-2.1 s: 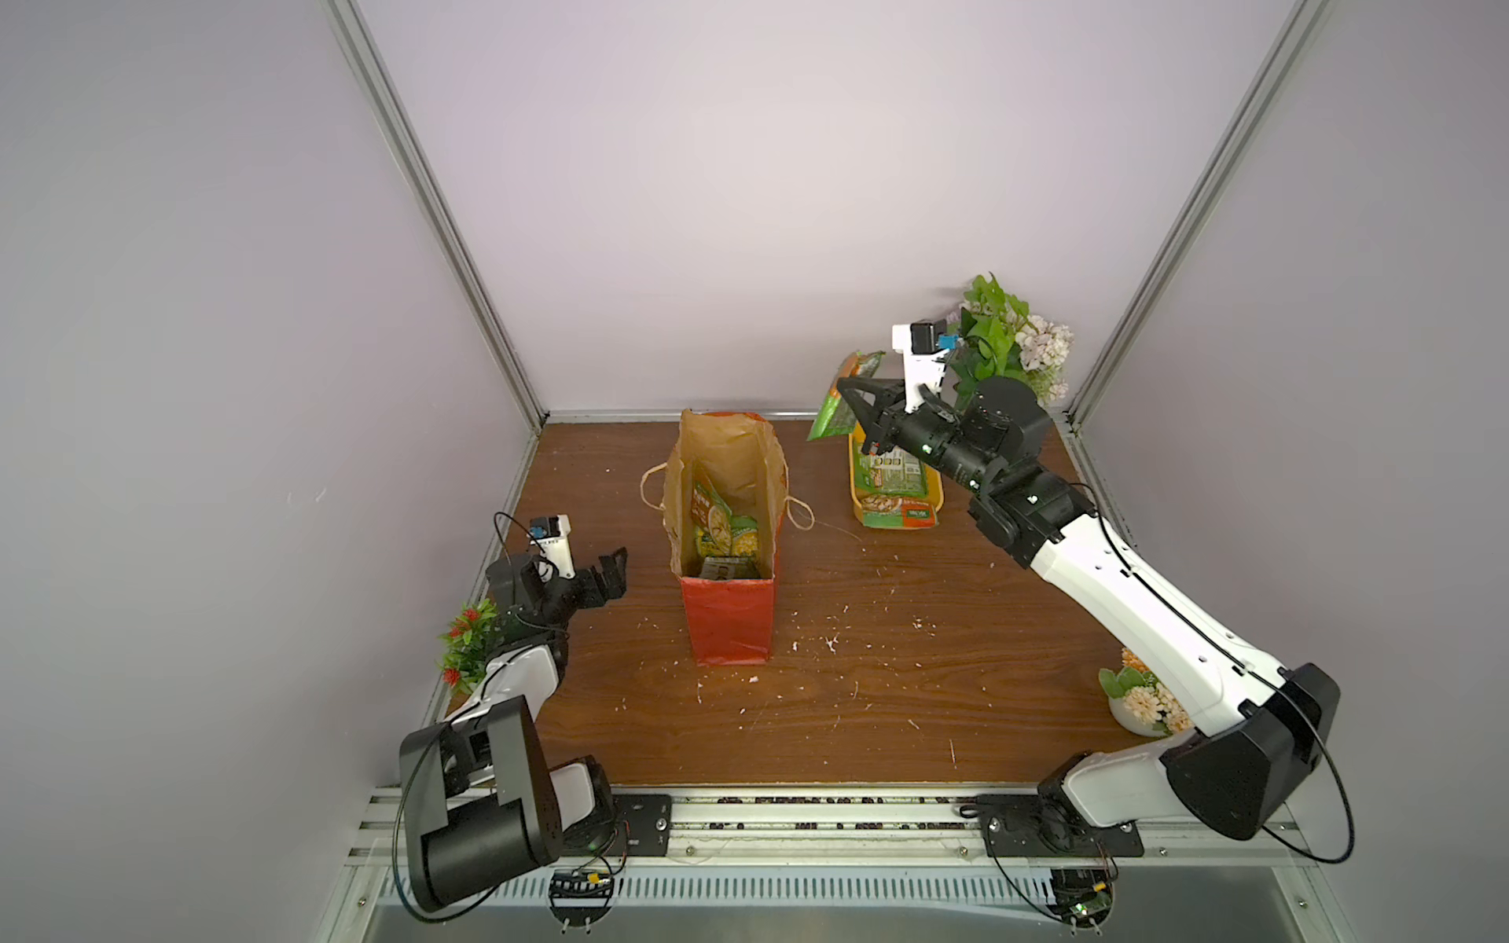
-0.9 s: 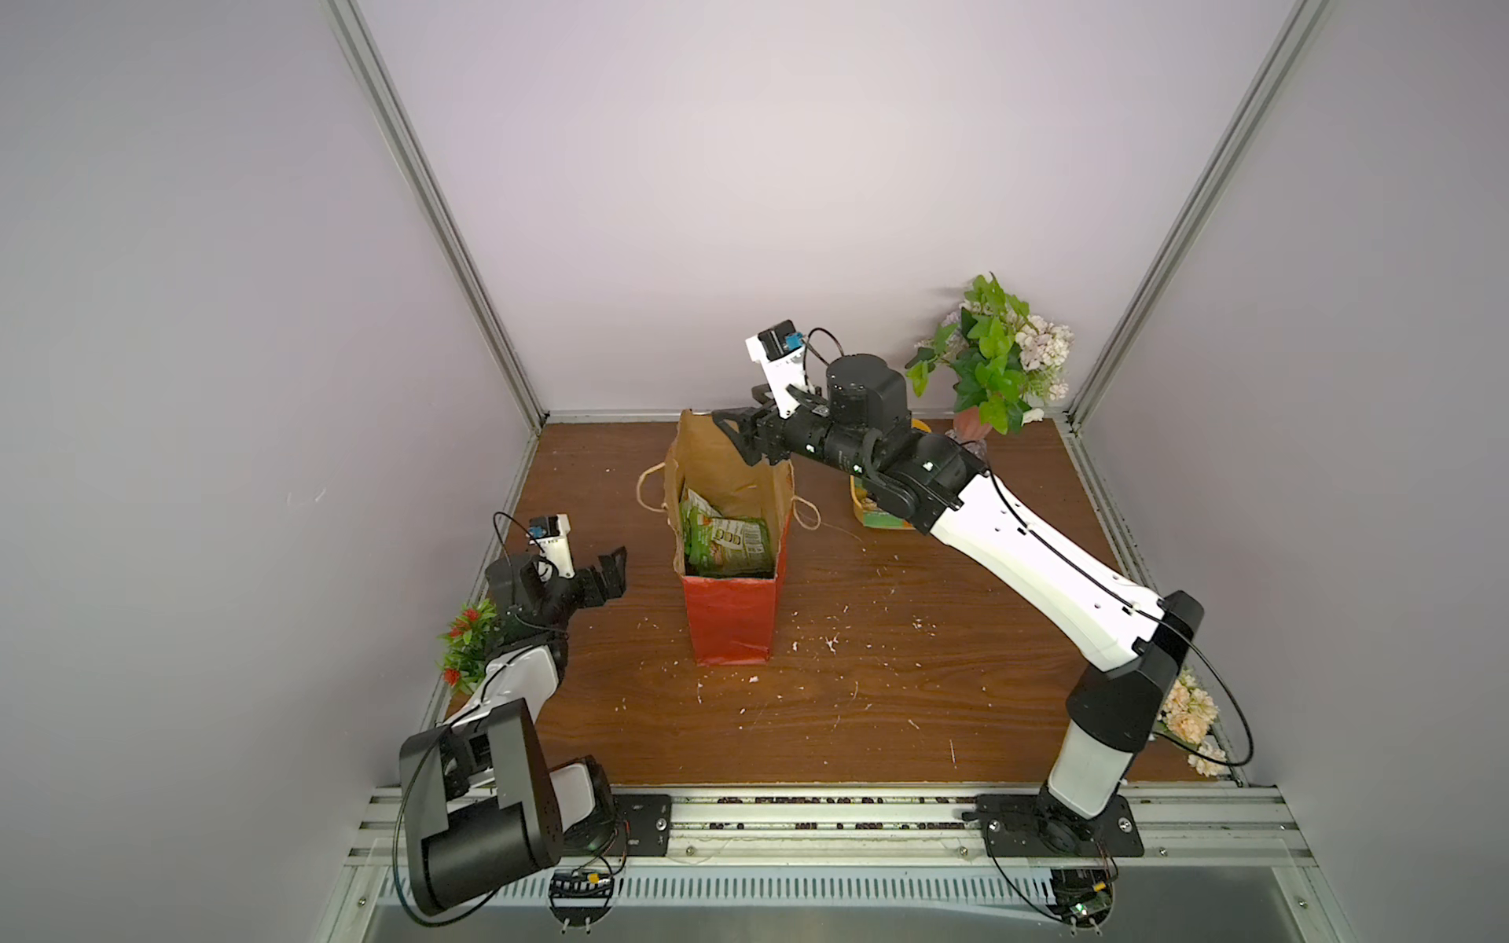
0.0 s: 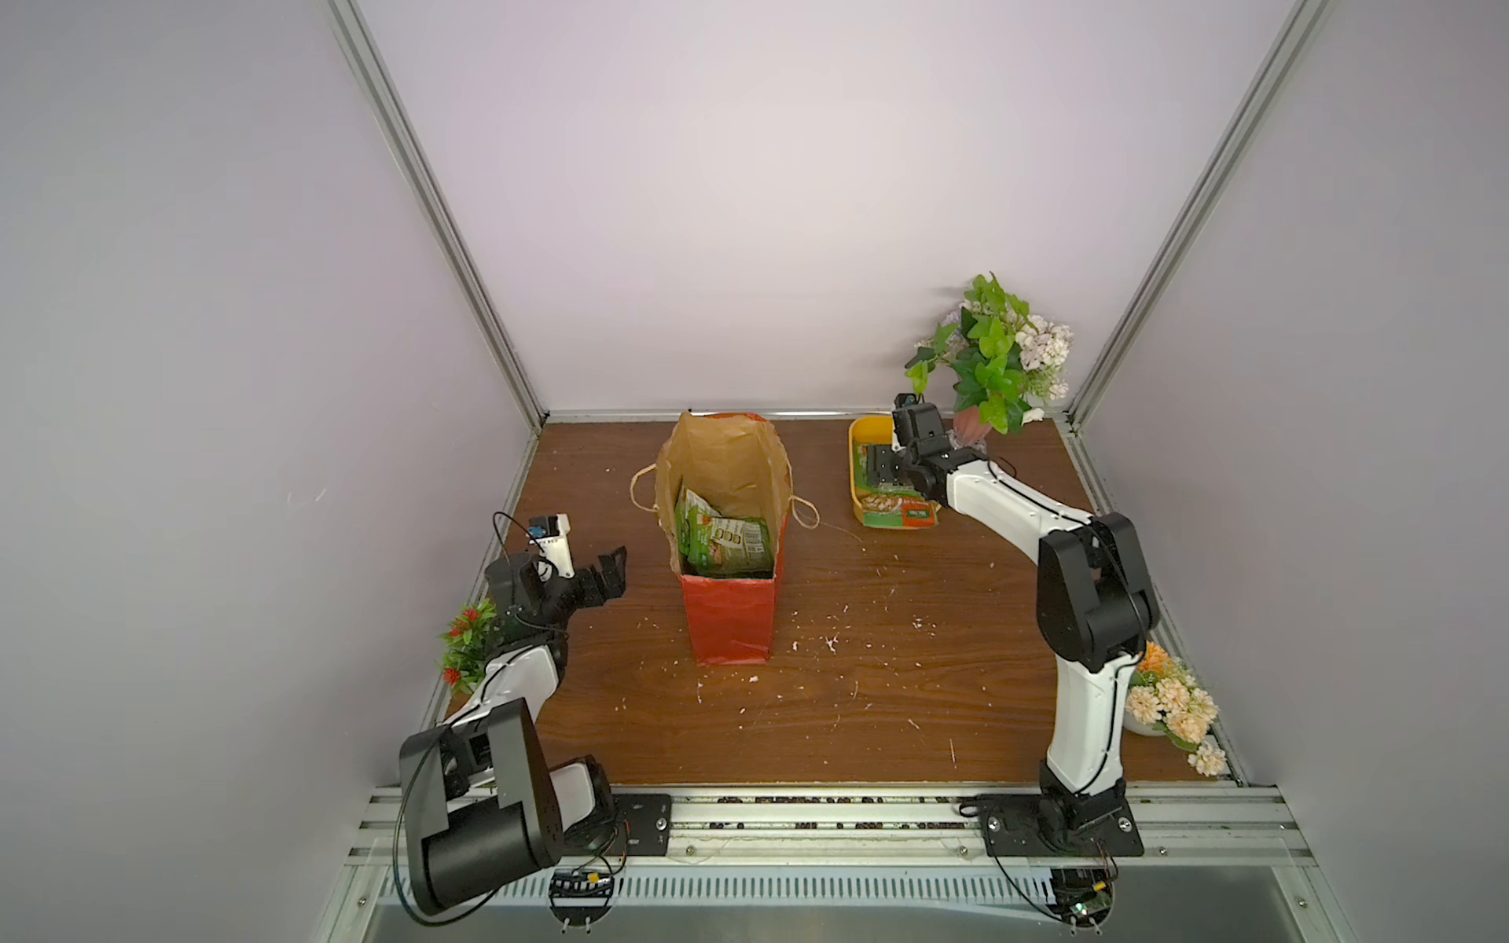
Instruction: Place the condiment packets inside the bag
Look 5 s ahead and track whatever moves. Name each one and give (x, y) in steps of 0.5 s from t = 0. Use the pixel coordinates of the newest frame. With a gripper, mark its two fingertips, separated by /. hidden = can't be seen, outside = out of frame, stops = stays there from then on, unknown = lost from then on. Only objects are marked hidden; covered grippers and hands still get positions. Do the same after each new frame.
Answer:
green and white condiment packet: (889, 474) (889, 474) (889, 474) (889, 469) (885, 479) (879, 502) (867, 459) (818, 412) (745, 465) (738, 533) (740, 547)
robot's right gripper: (869, 459)/(910, 458) (868, 442)/(910, 445) (871, 457)/(914, 463) (884, 451)/(907, 456) (883, 455)/(884, 455) (881, 476)/(881, 476) (880, 436)/(881, 436) (833, 381)/(834, 381) (735, 407)/(735, 407) (715, 424)/(758, 400) (887, 477)/(945, 480)

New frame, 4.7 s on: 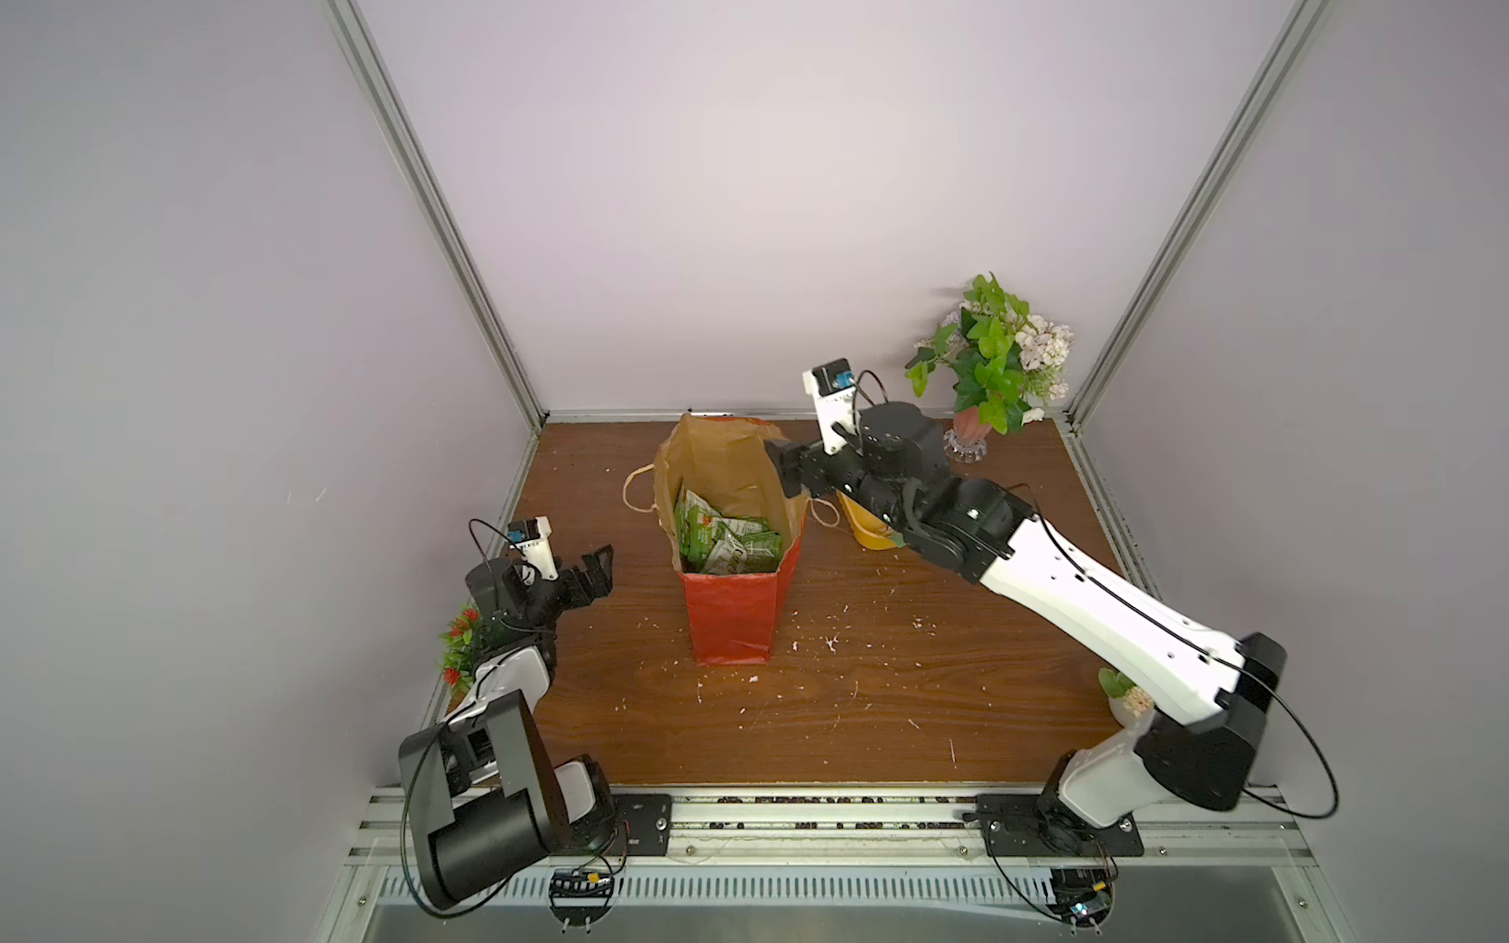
orange and green condiment packet: hidden hidden (912, 528) (912, 527) (916, 515) (902, 460) (831, 404) (754, 433) (735, 516) (734, 552) (733, 554)
robot's right gripper: (767, 438)/(821, 416) (914, 510)/(966, 525) (920, 527)/(958, 554) (917, 518)/(941, 540) (923, 514)/(923, 514) (911, 435)/(911, 435) (836, 375)/(837, 375) (735, 426)/(735, 426) (722, 443)/(734, 439) (751, 461)/(811, 438) (935, 546)/(999, 541)

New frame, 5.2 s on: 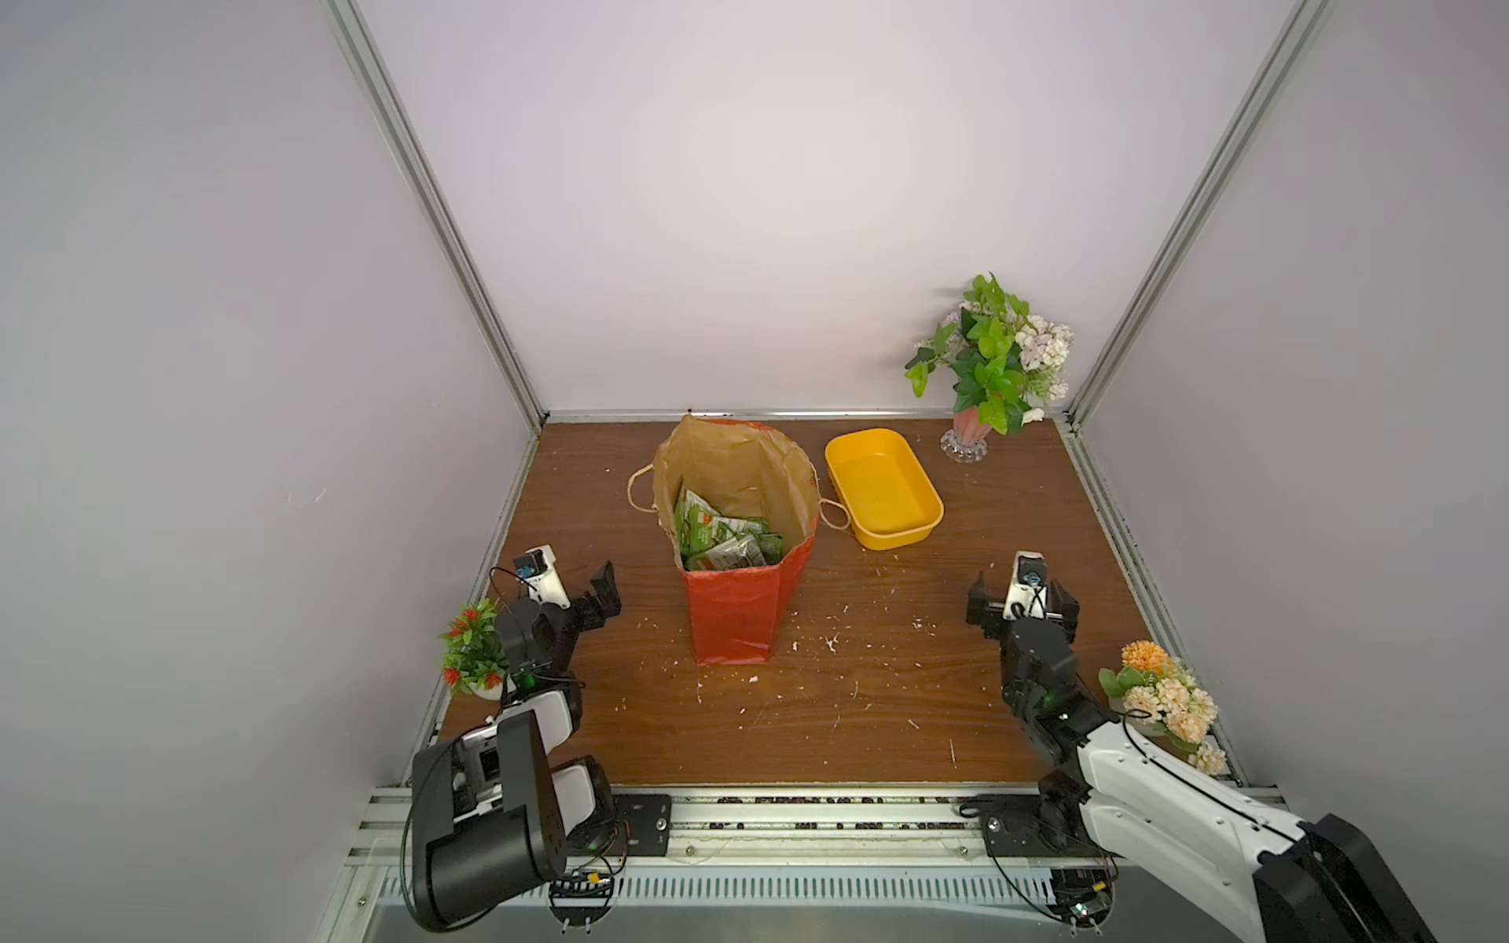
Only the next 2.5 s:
robot's left gripper: (556, 577)/(610, 564) (577, 561)/(633, 553) (585, 532)/(644, 526) stops
robot's right gripper: (978, 573)/(1043, 578) (990, 556)/(1056, 563) (979, 554)/(1041, 556) (981, 541)/(1041, 544) stops

